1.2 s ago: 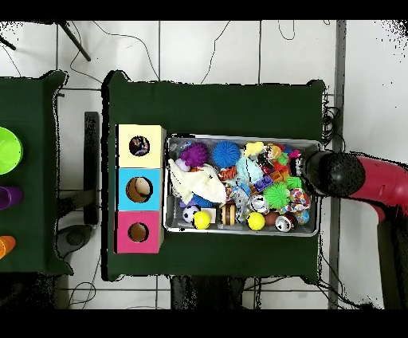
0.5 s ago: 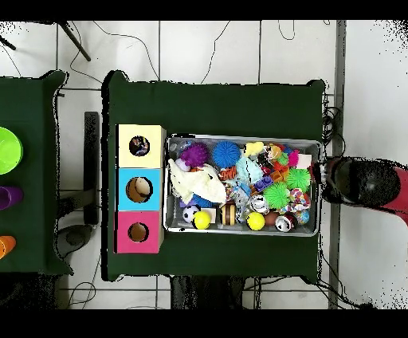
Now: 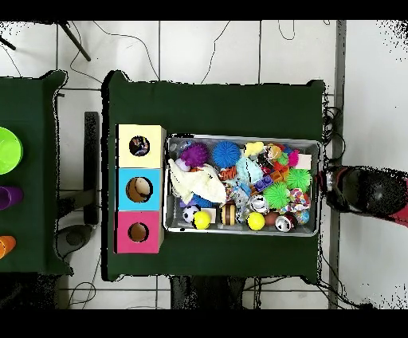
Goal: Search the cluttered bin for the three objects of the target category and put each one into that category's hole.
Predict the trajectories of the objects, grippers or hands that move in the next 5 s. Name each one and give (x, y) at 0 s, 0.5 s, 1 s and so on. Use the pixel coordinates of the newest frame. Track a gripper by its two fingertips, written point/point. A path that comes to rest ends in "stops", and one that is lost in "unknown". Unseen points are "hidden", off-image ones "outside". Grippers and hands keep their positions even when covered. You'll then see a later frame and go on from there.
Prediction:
gripper: (321, 174)/(335, 172) (313, 181)/(327, 179) (306, 188)/(319, 186) (305, 192)/(317, 189) (303, 198)/(315, 196) (300, 202)/(311, 200) (297, 204)/(309, 202) (297, 205)/(309, 203) (294, 206)/(305, 203) (291, 206)/(302, 204) (295, 205)/(295, 205)

